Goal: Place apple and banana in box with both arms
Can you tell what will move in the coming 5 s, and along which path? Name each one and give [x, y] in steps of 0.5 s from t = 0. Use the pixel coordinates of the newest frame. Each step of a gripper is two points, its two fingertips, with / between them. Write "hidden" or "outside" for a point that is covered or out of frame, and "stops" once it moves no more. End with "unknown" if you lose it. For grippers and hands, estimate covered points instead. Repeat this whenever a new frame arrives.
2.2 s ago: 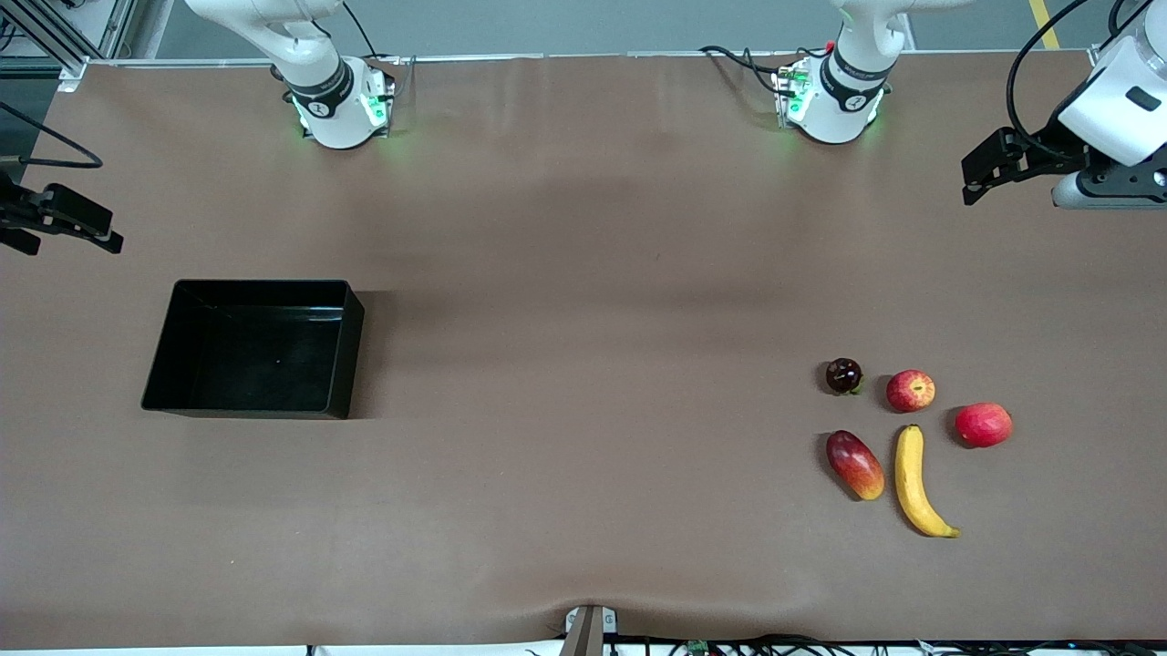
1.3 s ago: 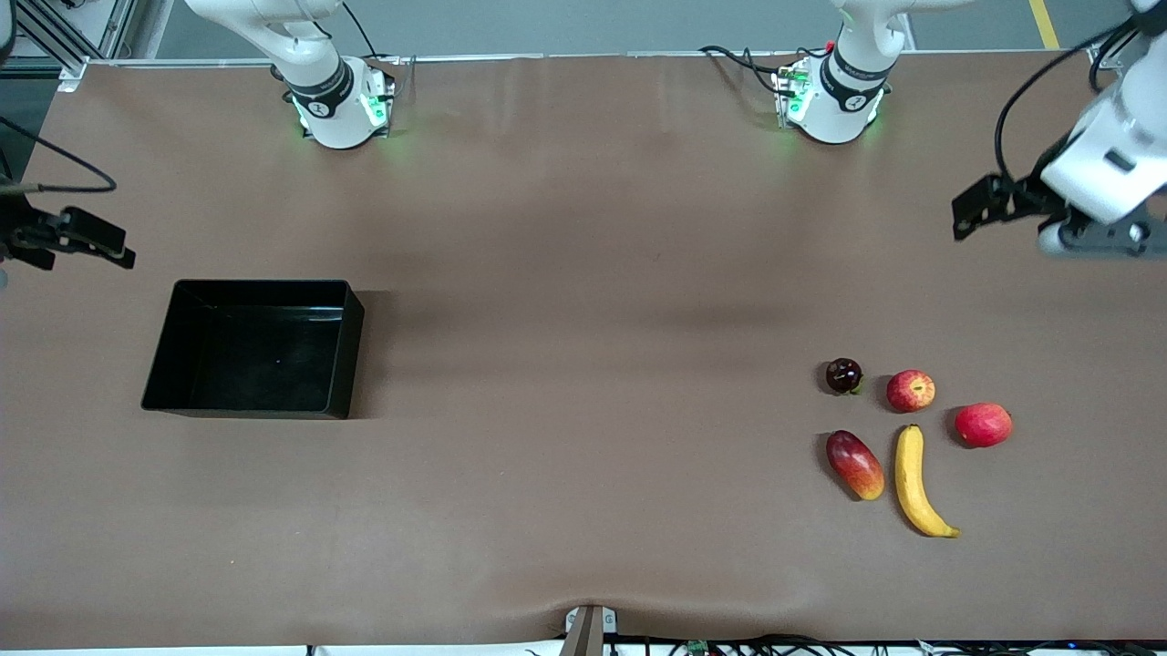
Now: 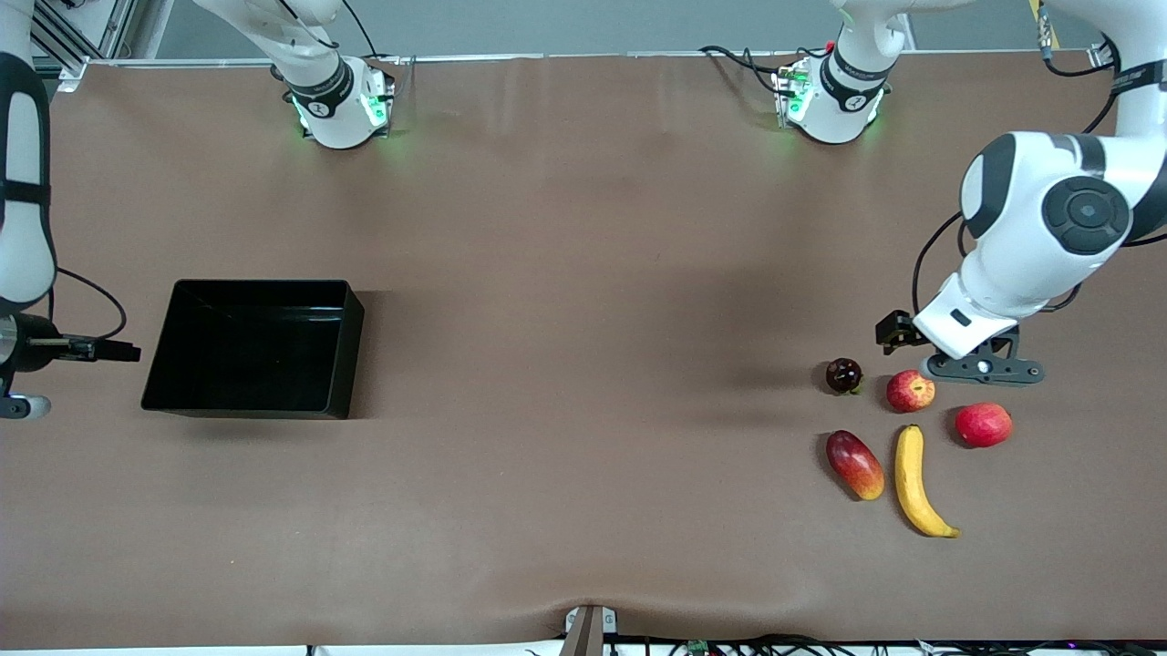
black box: [255, 348] [255, 348] [256, 343] [257, 338] [280, 330] [345, 319] [431, 319] [518, 328] [606, 338] [640, 340] [644, 339]
red-yellow apple: [910, 390] [910, 390] [910, 390] [910, 390] [910, 390] [910, 390] [905, 384] [896, 374] [887, 364] [802, 335] hidden
robot's left gripper: [888, 350]/[951, 354] [882, 360]/[940, 364] [890, 376]/[943, 381] [879, 379]/[931, 385] [893, 385]/[945, 393] [889, 386]/[939, 397] [891, 393]/[928, 401] [910, 387]/[951, 396] [892, 362]/[936, 368] [784, 336]/[824, 335] [703, 310]/[741, 310]
robot's right gripper: [76, 350]/[133, 354] [91, 360]/[143, 360] [137, 357]/[170, 355] [157, 355]/[160, 355] [183, 344]/[186, 343] [232, 339]/[234, 339] [332, 315]/[334, 315] [431, 323]/[434, 322] [528, 333]/[531, 333] [549, 339]/[552, 339] [524, 346]/[558, 348]

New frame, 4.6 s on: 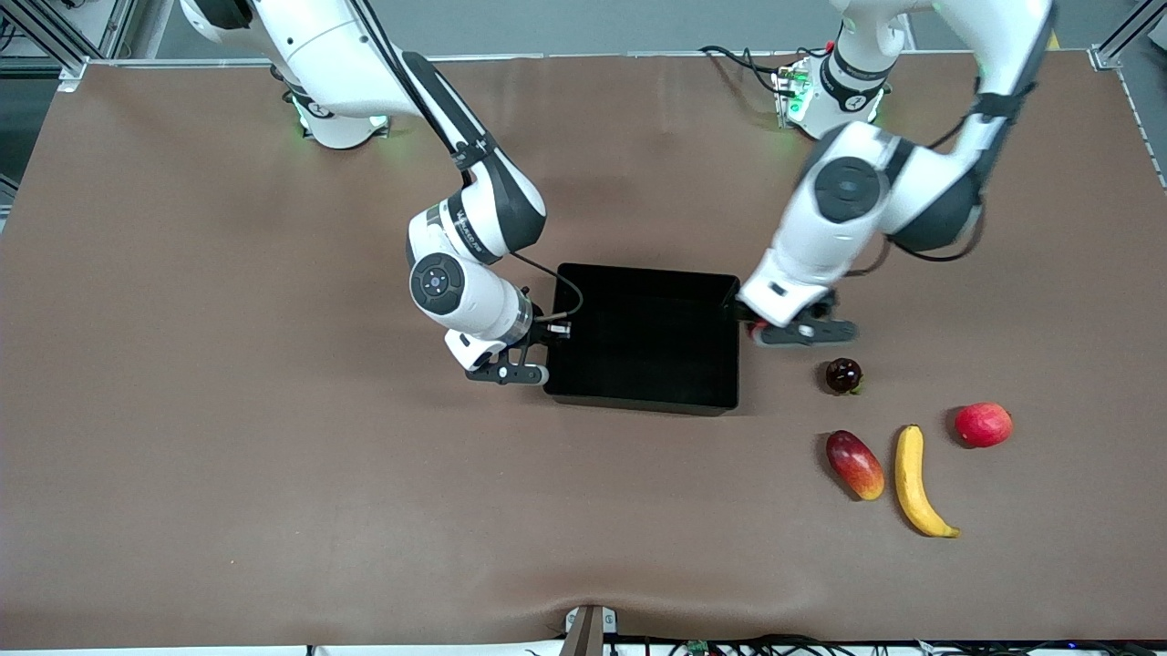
red-yellow apple: [768, 324] hidden hidden hidden hidden hidden [677, 321] stops
robot's left gripper: [753, 326]/[792, 325] [686, 310]/[723, 311] [662, 318]/[696, 323] [656, 316]/[689, 320] [658, 317]/[691, 320] [656, 321]/[699, 323] [673, 336]/[728, 333] [791, 375]/[854, 375] [903, 426]/[964, 437] [903, 465]/[955, 475] [906, 475]/[949, 482]
robot's right gripper: [549, 340]/[557, 341] [503, 345]/[547, 349] [394, 340]/[447, 349] [237, 327]/[297, 330] [112, 306]/[179, 304] [73, 269]/[144, 266] [32, 270]/[111, 267] [43, 258]/[120, 255] [32, 256]/[111, 253] stops

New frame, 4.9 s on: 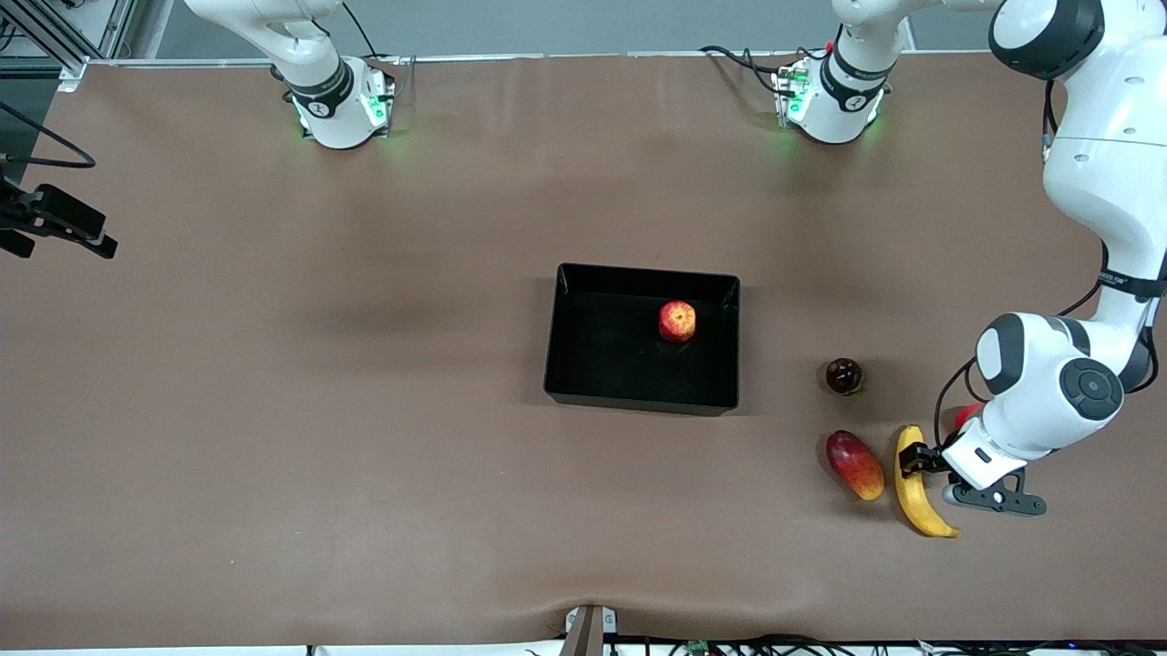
yellow banana: [917, 485] [917, 485] [924, 492] [917, 479] [811, 422] [688, 357] [633, 342] [611, 347] stops
robot's left gripper: [907, 474]/[950, 481] [902, 475]/[941, 481] [905, 481]/[925, 485] [900, 467]/[922, 473] [800, 392]/[822, 397] [666, 329]/[687, 334] [596, 315]/[615, 317] [591, 335]/[610, 337] [587, 339]/[605, 342] [595, 344]/[613, 347] [589, 345]/[620, 349]

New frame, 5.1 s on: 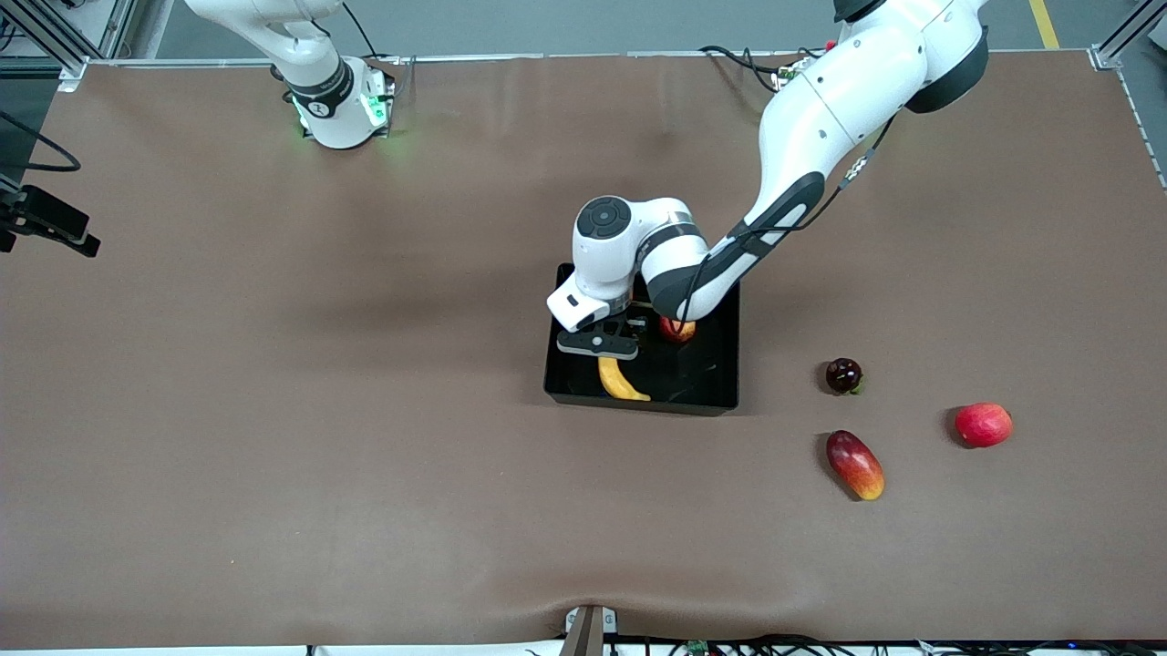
robot's left gripper: [584, 345]/[624, 350] [588, 363]/[639, 365] [610, 355]/[665, 352] [745, 364]/[807, 358] [868, 371]/[934, 367] [890, 358]/[959, 355] [876, 351]/[946, 350] [832, 366]/[903, 367] [823, 382]/[893, 381] [855, 377]/[926, 373] [922, 337]/[996, 332]

